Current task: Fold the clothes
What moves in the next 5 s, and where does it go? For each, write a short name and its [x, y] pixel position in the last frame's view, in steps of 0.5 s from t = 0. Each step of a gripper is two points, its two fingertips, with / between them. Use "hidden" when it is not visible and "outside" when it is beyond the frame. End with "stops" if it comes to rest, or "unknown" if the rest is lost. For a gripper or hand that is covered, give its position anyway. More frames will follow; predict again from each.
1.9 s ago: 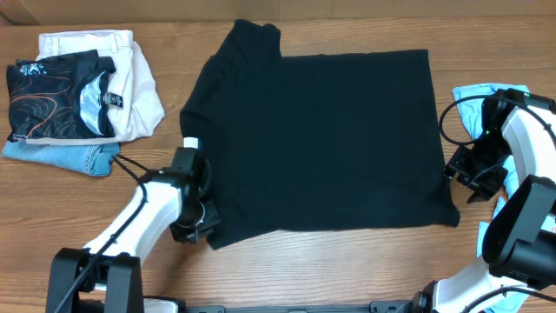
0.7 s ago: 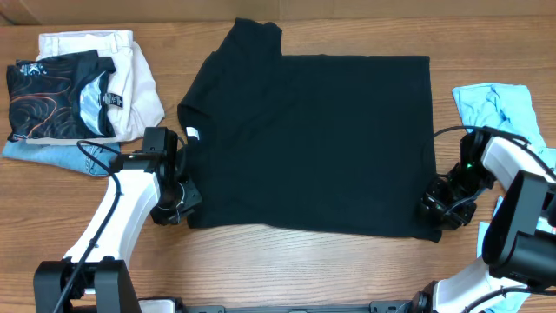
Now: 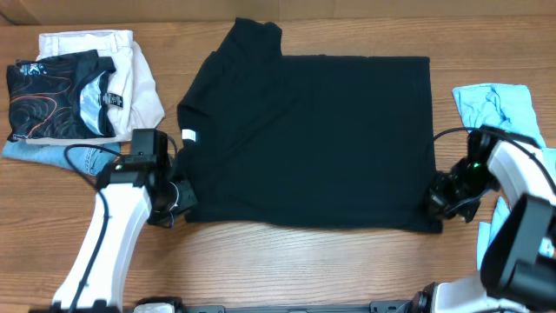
black t-shirt: [308, 137] [306, 123] [305, 112] [305, 104] [305, 105] [303, 105] [303, 105] [305, 106] [307, 107] [308, 110] [301, 124]
robot's left gripper: [186, 206]/[186, 206] [183, 170]/[183, 169] [182, 142]/[183, 142] [184, 115]/[184, 115] [178, 122]/[202, 109] [181, 173]/[214, 156] [168, 170]/[203, 154] [160, 170]/[194, 153] [164, 153]/[196, 135] [174, 159]/[198, 146] [183, 168]/[183, 168]
robot's right gripper: [427, 214]/[427, 214] [439, 183]/[439, 183] [434, 150]/[434, 151] [431, 110]/[431, 111] [417, 112]/[433, 121] [429, 140]/[447, 152] [418, 152]/[434, 161] [426, 162]/[427, 162] [428, 165]/[428, 165] [428, 167]/[428, 167] [428, 179]/[428, 179]

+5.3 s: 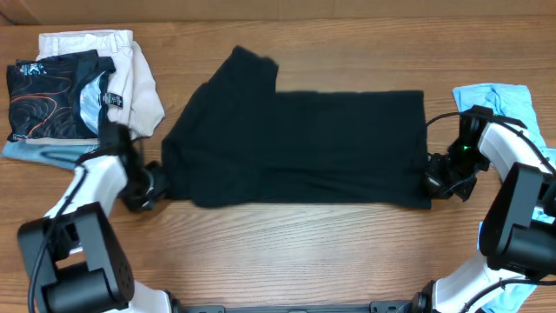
black t-shirt: [291, 143] [283, 156] stops
robot's left gripper: [163, 196]/[163, 196] [153, 218]/[156, 215] [142, 209]/[156, 194] [138, 207]/[154, 190] stops
robot's right gripper: [428, 197]/[428, 197] [427, 197]/[431, 200] [422, 174]/[432, 180] [400, 170]/[411, 174] [407, 175]/[419, 179] [408, 178]/[413, 179] [414, 183]/[414, 183] [418, 146]/[418, 146] [419, 166]/[419, 166] [423, 187]/[424, 187] [422, 160]/[423, 160]

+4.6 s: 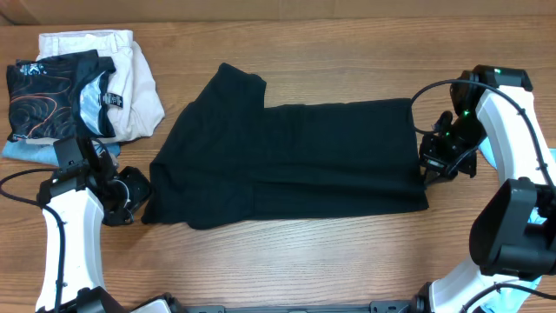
robot's left gripper: [138, 206]/[154, 189] [138, 206]/[154, 189] [138, 206]/[154, 189] [146, 208]/[163, 191] [164, 217]/[183, 201] [171, 216]/[191, 204] [185, 214]/[198, 206] [188, 218]/[201, 209] [184, 216]/[194, 210] [188, 212]/[189, 212] [187, 178]/[187, 178]
robot's right gripper: [424, 184]/[424, 184] [422, 162]/[424, 163] [415, 188]/[426, 191] [413, 181]/[424, 185] stops

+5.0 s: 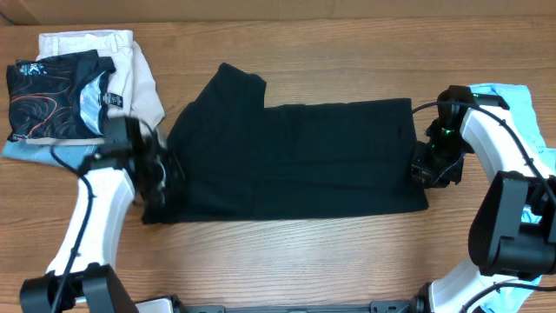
robot's left gripper: [187, 178]/[187, 178] [180, 169]/[180, 169] [170, 190]/[175, 187] [173, 142]/[173, 142] [201, 177]/[201, 177] [193, 200]/[193, 200] [171, 180]/[184, 176] [161, 91]/[193, 84] [187, 93]/[211, 87] [202, 100]/[202, 100] [192, 84]/[192, 84]
robot's right gripper: [411, 183]/[422, 187] [411, 183]/[422, 187] [411, 183]/[422, 187] [411, 184]/[422, 187] [411, 185]/[422, 188] [412, 185]/[423, 189] [414, 165]/[431, 171] [409, 143]/[433, 153] [409, 145]/[433, 155] [409, 129]/[434, 139] [405, 90]/[432, 98]

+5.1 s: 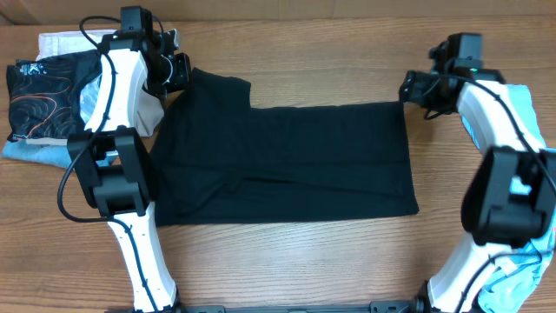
black t-shirt: [275, 160] [275, 160] [275, 160] [275, 161] [275, 168] [274, 180] [274, 185] [274, 185] [274, 185] [273, 187] [271, 190]
robot's left gripper: [191, 83]/[192, 83] [192, 84]/[192, 84] [191, 86]/[191, 86] [182, 88]/[182, 88] [171, 108]/[171, 108] [166, 137]/[166, 137] [174, 163]/[174, 163] [174, 165]/[175, 165] [173, 170]/[173, 170] [172, 188]/[172, 188] [165, 184]/[166, 184]
robot's right gripper: [399, 93]/[426, 100] [390, 101]/[406, 106] [395, 109]/[395, 109] [405, 117]/[406, 117] [417, 127]/[418, 127] [422, 154]/[425, 155] [419, 166]/[425, 168] [404, 174]/[414, 177] [403, 189]/[404, 189] stops

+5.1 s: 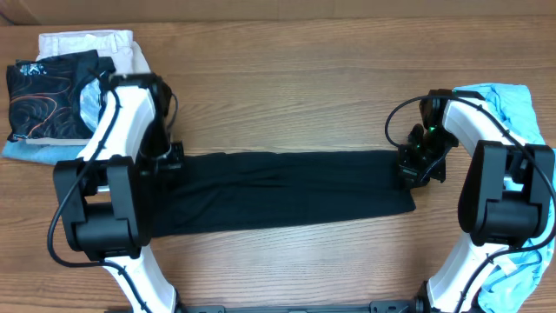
robot's left gripper: [167, 190]/[167, 190] [167, 205]/[171, 204] [150, 181]/[172, 174] [149, 154]/[170, 147] [166, 150]/[168, 150] [165, 156]/[165, 156] [148, 178]/[148, 178] [129, 177]/[151, 170] [139, 166]/[159, 159] [150, 166]/[170, 159] [151, 168]/[172, 160]
robot's right gripper: [403, 189]/[403, 190] [402, 189]/[402, 189] [402, 189]/[402, 189] [402, 189]/[402, 189] [402, 189]/[402, 189] [402, 189]/[402, 189] [402, 189]/[402, 189] [402, 189]/[403, 189] [398, 178]/[415, 184] [393, 173]/[415, 182] [381, 183]/[397, 190]

